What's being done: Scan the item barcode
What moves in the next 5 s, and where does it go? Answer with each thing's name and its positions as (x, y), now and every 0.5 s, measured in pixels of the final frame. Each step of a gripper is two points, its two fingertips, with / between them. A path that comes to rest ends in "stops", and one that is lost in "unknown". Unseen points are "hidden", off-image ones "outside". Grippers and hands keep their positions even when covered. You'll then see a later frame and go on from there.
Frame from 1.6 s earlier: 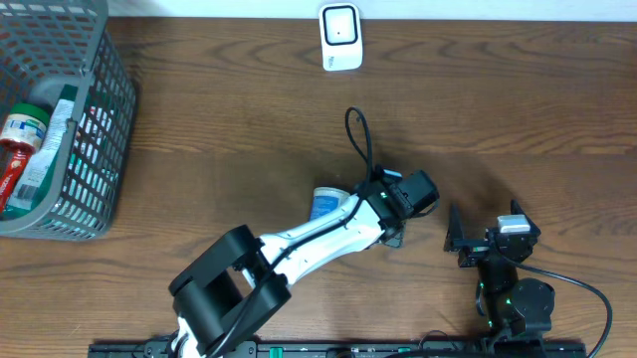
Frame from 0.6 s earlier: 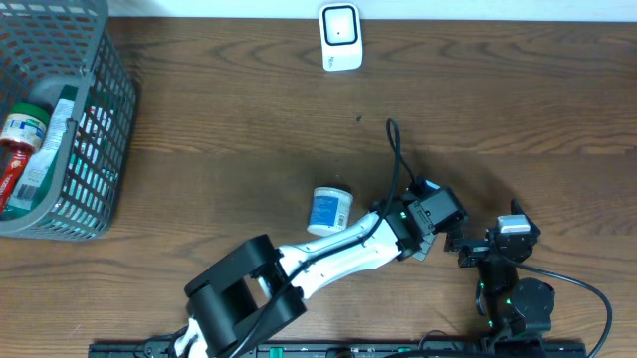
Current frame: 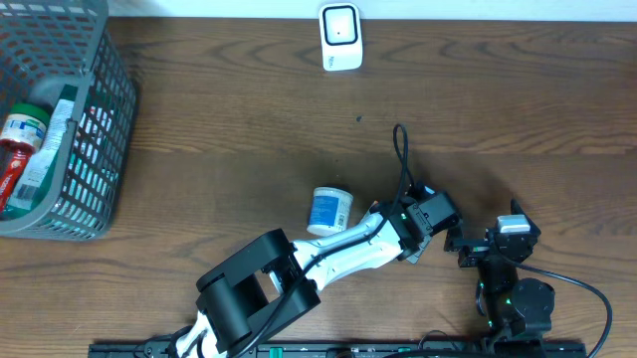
robot's left gripper: (418, 230)/(419, 231) (415, 230)/(418, 232) (411, 233)/(414, 235) (400, 225)/(403, 227) (409, 215)/(413, 217) (375, 147)/(379, 148) (246, 69)/(251, 68) (166, 36)/(172, 34) (94, 22)/(99, 19) outside outside

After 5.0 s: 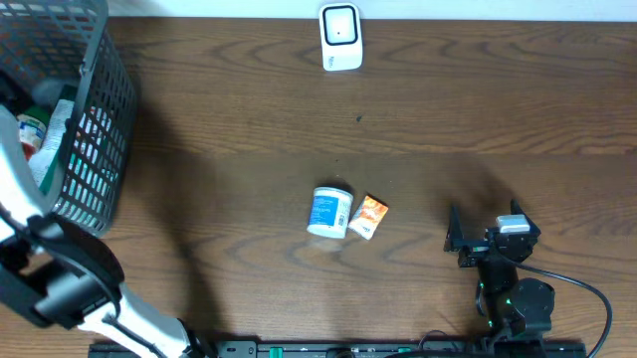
jar with green lid: (29, 131) hidden hidden hidden (46, 121) (47, 118) hidden hidden (242, 187) (253, 198) (264, 205)
robot's left gripper: outside (0, 125)/(42, 111) (17, 129)/(51, 116) outside/(28, 80) (14, 107)/(44, 97) (19, 104)/(40, 97) outside (169, 121)/(197, 114) (240, 169)/(265, 168) (245, 186)/(268, 185) (260, 189)/(284, 191)

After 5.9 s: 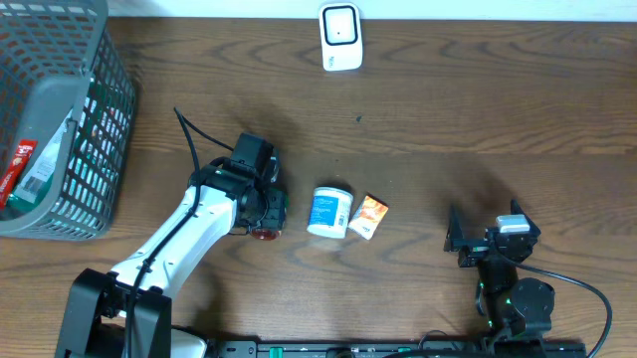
robot's left gripper: (266, 201)/(290, 204) (268, 197)/(291, 200) (268, 195)/(292, 198) (263, 193)/(298, 198) (256, 178)/(292, 183) (255, 178)/(291, 183) (248, 155)/(286, 160) (186, 146)/(225, 138) stops

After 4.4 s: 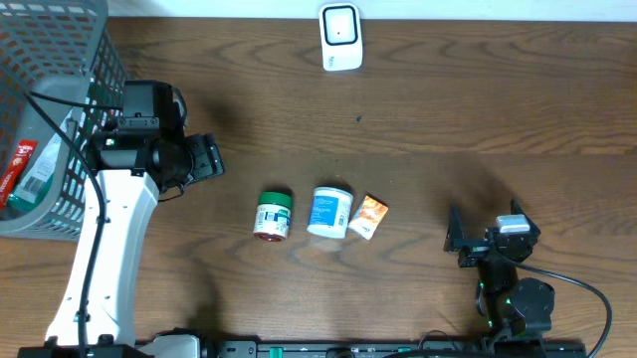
robot's left gripper: (182, 152)/(222, 142) (182, 147)/(222, 136) (182, 148)/(222, 137) (182, 147)/(222, 137) (180, 119)/(220, 110) (53, 11)/outside outside outside outside outside/(23, 80) outside/(0, 105)

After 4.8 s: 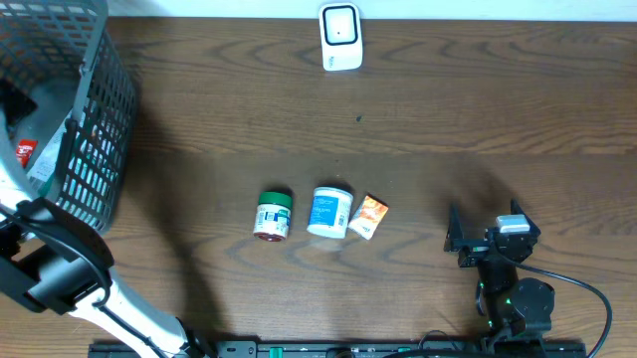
teal soft packet: hidden hidden hidden hidden hidden (67, 111) (175, 127) (233, 158) (252, 174) (259, 176) (253, 175)
robot's left gripper: outside/(8, 89) (11, 157)/(43, 129) (35, 156)/(66, 129) (63, 201)/(95, 173) (69, 158)/(71, 156) (24, 99)/(27, 95) (177, 121)/(181, 119) (232, 152)/(235, 151) (245, 164)/(248, 163) (255, 167)/(260, 167) (246, 166)/(252, 165)

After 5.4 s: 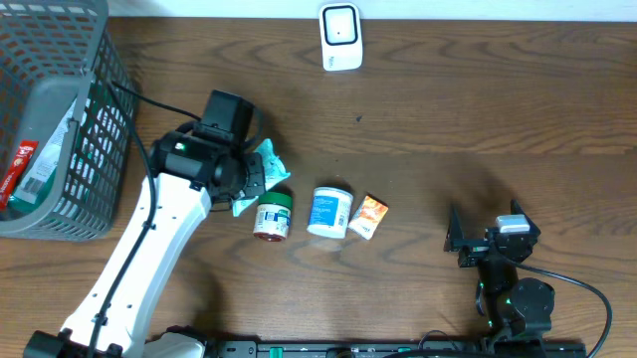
teal soft packet: (258, 177) (266, 180) (263, 179) (254, 187) (241, 199) stops
robot's left gripper: (252, 168)/(258, 168) (261, 171)/(266, 171) (260, 171)/(266, 171) (243, 173)/(248, 172) (235, 187)/(240, 185) (234, 199)/(255, 192) (226, 172)/(262, 161) (190, 141)/(235, 129) (116, 98)/(166, 78) (58, 74)/(107, 47) outside/(38, 40)

